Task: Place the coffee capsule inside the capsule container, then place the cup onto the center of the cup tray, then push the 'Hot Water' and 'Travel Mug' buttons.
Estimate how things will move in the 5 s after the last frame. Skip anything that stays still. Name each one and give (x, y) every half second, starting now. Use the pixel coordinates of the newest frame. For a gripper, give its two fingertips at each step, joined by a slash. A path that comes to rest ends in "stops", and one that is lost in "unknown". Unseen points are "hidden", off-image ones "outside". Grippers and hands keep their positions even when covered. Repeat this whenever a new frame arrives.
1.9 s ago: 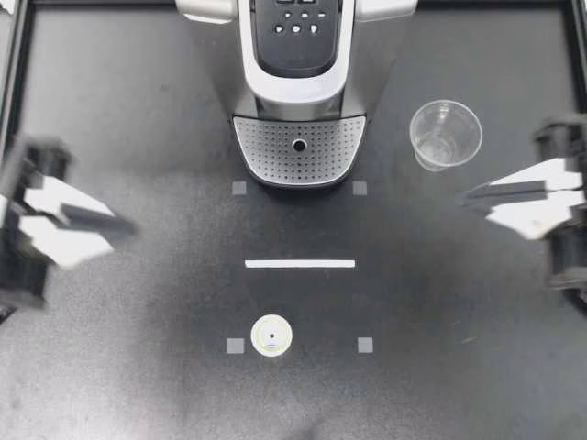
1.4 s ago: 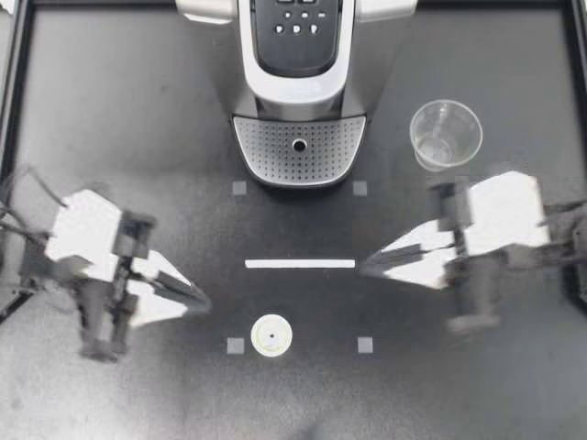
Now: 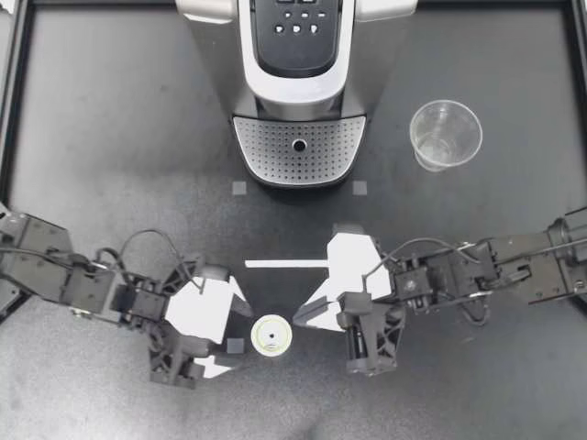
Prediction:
white coffee capsule: (271, 335) (271, 335) (271, 335) (271, 334) (267, 330) (255, 324) (253, 323) (253, 323) (257, 323) (268, 296) (277, 195)
coffee machine lid with silver handle: (296, 49) (296, 49) (296, 49) (296, 49) (296, 49) (296, 49) (296, 48) (296, 45) (296, 36) (296, 25) (296, 20)
robot's left gripper: (256, 312)/(242, 374) (270, 307)/(256, 369) (283, 308)/(270, 370) (289, 312)/(276, 369) (284, 319)/(276, 360) (268, 309)/(259, 352) (266, 307)/(257, 351) (266, 307)/(257, 351) (271, 307)/(262, 352) (278, 287)/(269, 334) (291, 170)/(277, 221)
robot's right gripper: (299, 319)/(298, 317) (301, 330)/(301, 327) (296, 334)/(295, 331) (296, 334)/(296, 331) (299, 330)/(299, 327) (313, 185)/(314, 182) (324, 103)/(325, 100) (322, 72)/(323, 69) outside outside outside

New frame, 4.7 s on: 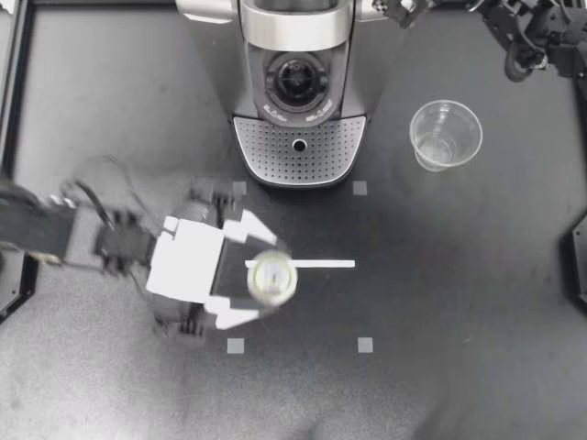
white coffee capsule: (272, 278) (280, 140) (287, 110) (291, 97) (295, 90) (296, 82) (296, 82) (296, 82) (295, 76) hidden hidden
coffee machine lid with silver handle: (296, 20) (296, 20) (296, 20) (296, 20) (296, 20) (296, 20) (296, 20) (296, 20) (296, 25) (296, 38) (296, 45)
robot's left gripper: (287, 255)/(275, 305) (294, 116)/(283, 169) (296, 79)/(291, 132) (302, 73)/(297, 124) (306, 61)/(298, 130) (297, 52)/(294, 126) (244, 171)/(242, 247) (219, 229)/(215, 266) (210, 226)/(206, 263) (199, 222)/(195, 260) (199, 222)/(195, 260)
robot's right gripper: outside outside outside outside outside outside outside outside outside outside (313, 39)/(314, 37)

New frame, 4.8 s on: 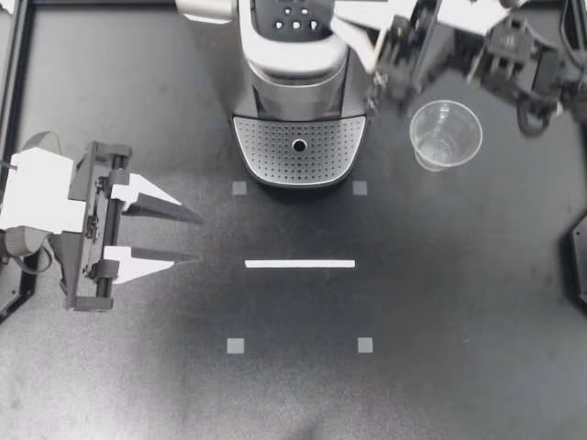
clear plastic cup: (446, 136) (446, 136) (446, 136) (446, 136) (446, 136) (445, 136) (444, 136) (444, 142) (409, 141) (358, 131) (332, 130)
robot's left gripper: (199, 223)/(195, 260) (199, 223)/(195, 260) (199, 203)/(197, 239) (197, 208)/(195, 244) (196, 209)/(194, 245) (196, 209)/(194, 245) (195, 211)/(193, 246) stops
robot's right gripper: (315, 12)/(316, 10) (352, 29)/(353, 27) (489, 71)/(490, 71) (489, 129)/(492, 128) (483, 133)/(505, 132) (478, 136)/(501, 135) (475, 136)/(495, 135) (484, 134)/(485, 134) (449, 131)/(450, 131) (396, 124)/(397, 125) (357, 117)/(359, 117)

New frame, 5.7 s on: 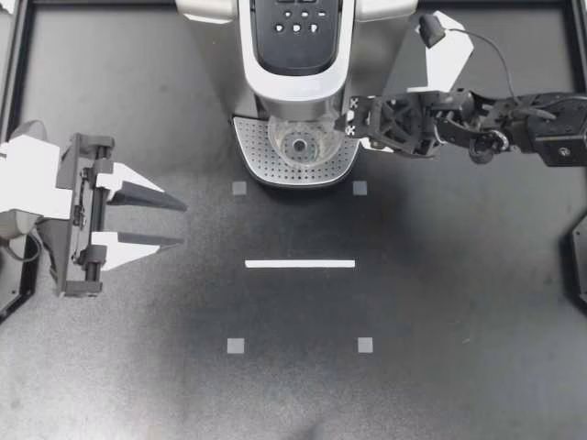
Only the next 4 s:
robot's left gripper: (183, 209)/(180, 245) (182, 210)/(180, 245) (179, 207)/(176, 243) (179, 193)/(178, 227) (190, 205)/(185, 242) (179, 196)/(173, 234) (183, 198)/(177, 236) stops
robot's right gripper: (343, 121)/(346, 122) (333, 120)/(355, 125) (364, 123)/(385, 124) (371, 185)/(379, 153) (431, 199)/(427, 155) (401, 206)/(398, 164) (407, 203)/(403, 160) (409, 203)/(405, 160) (413, 203)/(409, 160)

